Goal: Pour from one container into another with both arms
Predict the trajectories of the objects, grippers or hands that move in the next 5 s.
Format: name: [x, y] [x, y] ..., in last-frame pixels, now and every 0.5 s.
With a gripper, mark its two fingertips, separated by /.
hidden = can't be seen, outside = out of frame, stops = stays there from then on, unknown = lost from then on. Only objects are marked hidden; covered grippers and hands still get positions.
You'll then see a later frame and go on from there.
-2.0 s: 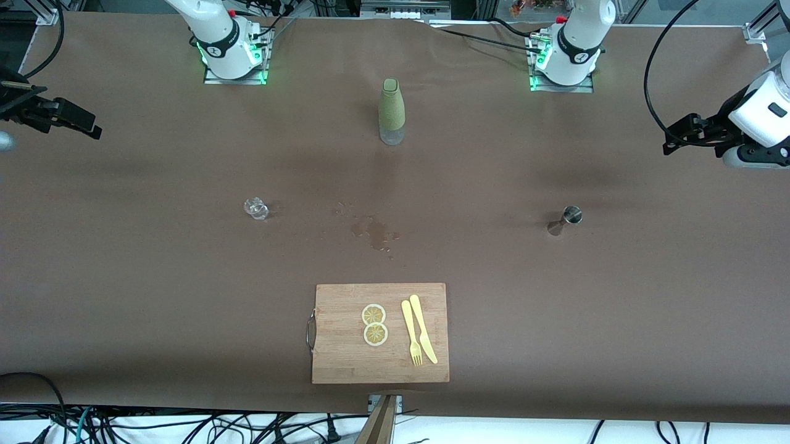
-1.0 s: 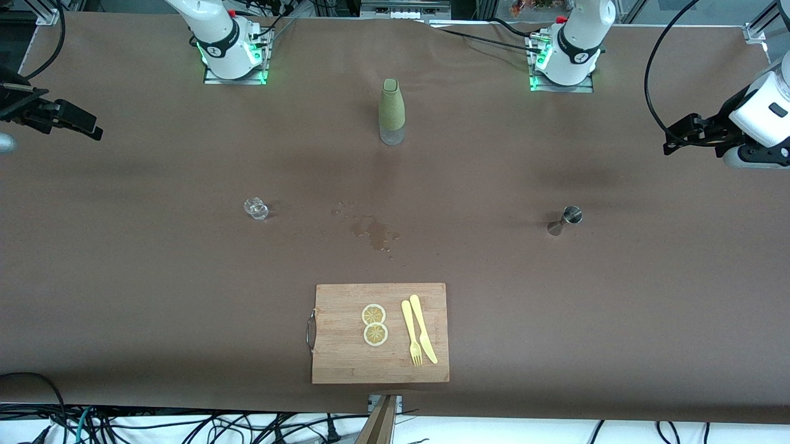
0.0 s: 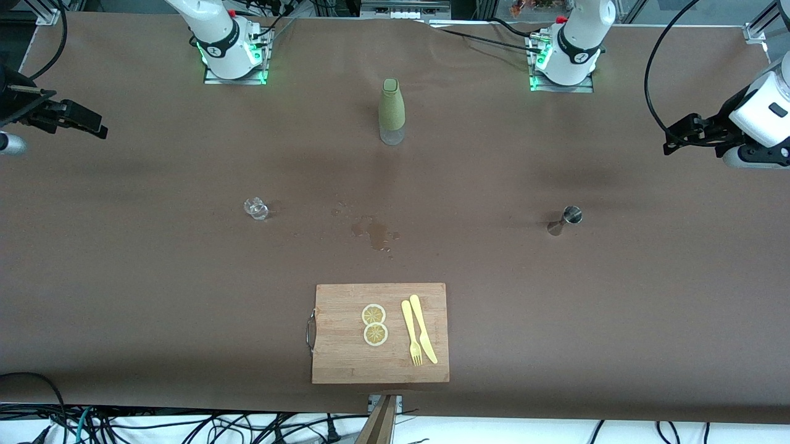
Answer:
robot's left gripper: [666, 150]/[714, 152] [666, 150]/[714, 152] [667, 150]/[715, 152] [668, 154]/[716, 155] [676, 179]/[722, 187] [671, 197]/[710, 216] [652, 213]/[678, 240] [629, 220]/[643, 251] [596, 222]/[603, 253] [562, 218]/[565, 247] [555, 210]/[557, 239]
robot's right gripper: [56, 129]/[103, 134] [77, 149]/[117, 137] [111, 176]/[129, 148] [175, 191]/[177, 157] [213, 211]/[211, 178] [238, 220]/[236, 189] [251, 224]/[249, 193] [260, 224]/[258, 194] [264, 220]/[262, 196] stops

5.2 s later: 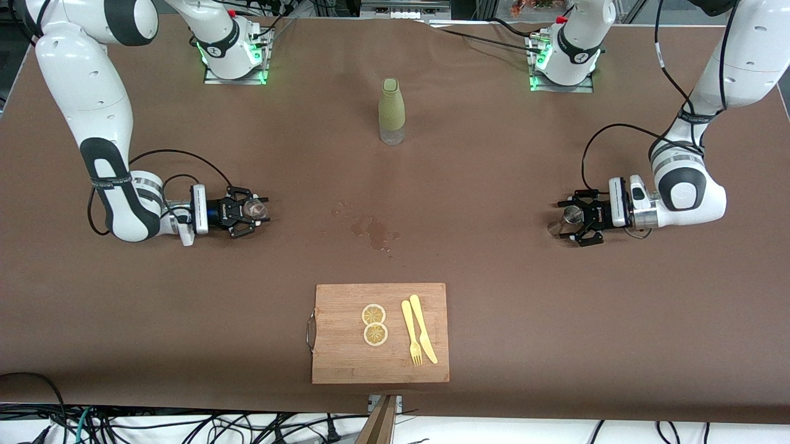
small clear glass: [257, 208] [260, 216] [263, 223] [267, 229] [289, 231] [300, 230] [312, 229] [334, 227] [367, 222] [394, 216] [413, 211]
metal jigger: [565, 221] [565, 219] [565, 218] [564, 217] [563, 213] [565, 213] [565, 213] [546, 223] [500, 237] [464, 236] [450, 236]
robot's left gripper: [557, 207]/[559, 236] [556, 209]/[557, 232] [554, 208]/[555, 229] [551, 211]/[552, 224] [551, 214]/[551, 221] [552, 214]/[553, 221] [554, 211]/[554, 218] [537, 223]/[537, 230] [485, 237]/[486, 245] [451, 235]/[453, 243] [440, 237]/[443, 245]
robot's right gripper: [269, 218]/[267, 199] [268, 217]/[267, 208] [265, 227]/[265, 223] [289, 231]/[289, 227] [310, 232]/[310, 227] [314, 236]/[314, 231] [332, 231]/[332, 225] [355, 231]/[356, 226] [386, 229]/[387, 224] [409, 224]/[411, 219] [425, 221]/[426, 216]

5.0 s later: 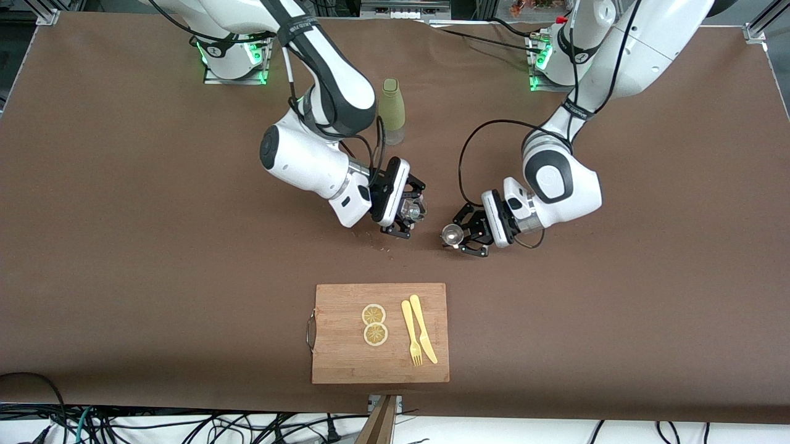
small clear glass: [412, 211] [416, 210] [416, 211] [418, 213] [419, 215] [421, 216] [421, 216] [422, 216] [424, 215] stops
metal jigger: [451, 237] [436, 231] [433, 227] [433, 223] [433, 223] [433, 223] [433, 223] [432, 223] [435, 225] [442, 229] [458, 236]
robot's left gripper: [441, 238]/[444, 246] [427, 233]/[430, 240] [423, 226]/[425, 234] [426, 224]/[428, 232] [426, 224]/[429, 232] [425, 224]/[428, 232] [426, 225]/[429, 232] [422, 222]/[425, 230] [424, 224]/[427, 232] [423, 224]/[427, 231] [447, 238]/[451, 245]
robot's right gripper: [424, 221]/[426, 216] [424, 220]/[425, 215] [422, 222]/[423, 218] [420, 226]/[422, 221] [420, 225]/[422, 220] [422, 222]/[424, 218] [422, 223]/[423, 218] [422, 222]/[423, 218] [422, 222]/[423, 218] [432, 228]/[434, 223] [442, 230]/[445, 225]

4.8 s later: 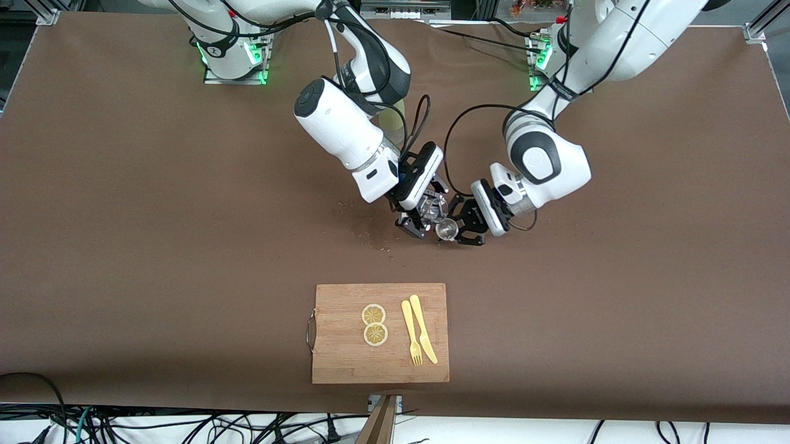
small clear glass: [431, 211] [418, 216] [379, 224] [338, 232] [263, 229] [223, 213] [216, 218] [221, 225] [232, 226] stops
metal jigger: [446, 232] [485, 239] [533, 235] [578, 230] [594, 228] stops
robot's left gripper: [436, 232]/[439, 239] [473, 241]/[476, 249] [532, 234]/[534, 242] [567, 229]/[567, 237] [582, 227]/[582, 234] [580, 223]/[581, 231] [581, 218]/[582, 232] [588, 211]/[590, 241] [636, 207]/[640, 239] [689, 195]/[701, 231] [709, 181]/[734, 217]
robot's right gripper: [441, 228]/[443, 223] [434, 237]/[437, 232] [404, 250]/[407, 245] [356, 242]/[357, 236] [290, 232]/[290, 226] [249, 215]/[249, 210] [235, 217]/[235, 213] [239, 231]/[240, 227] [250, 230]/[250, 226] [253, 229]/[254, 223] [238, 240]/[240, 211]

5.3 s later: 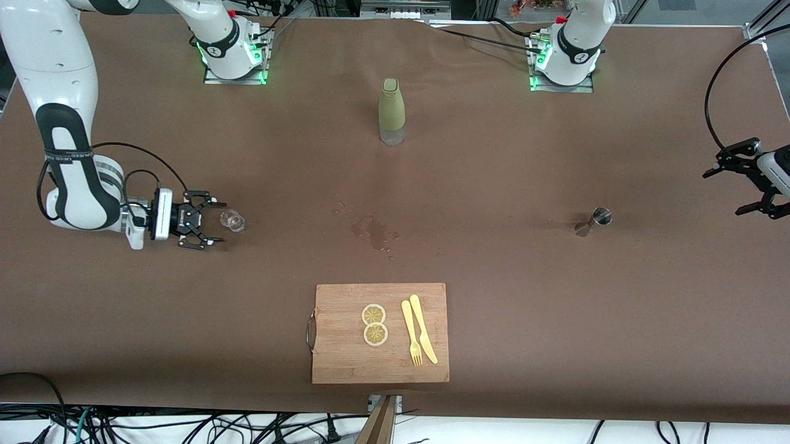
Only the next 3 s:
robot's left gripper: [706, 177]/[736, 210] [702, 163]/[744, 185] [684, 149]/[732, 161] [676, 143]/[726, 150] stops
robot's right gripper: [221, 238]/[224, 206] [183, 223]/[190, 191] [147, 201]/[161, 170] [92, 180]/[121, 154] [42, 154]/[83, 135] [68, 141]/[113, 136] [55, 139]/[101, 145]

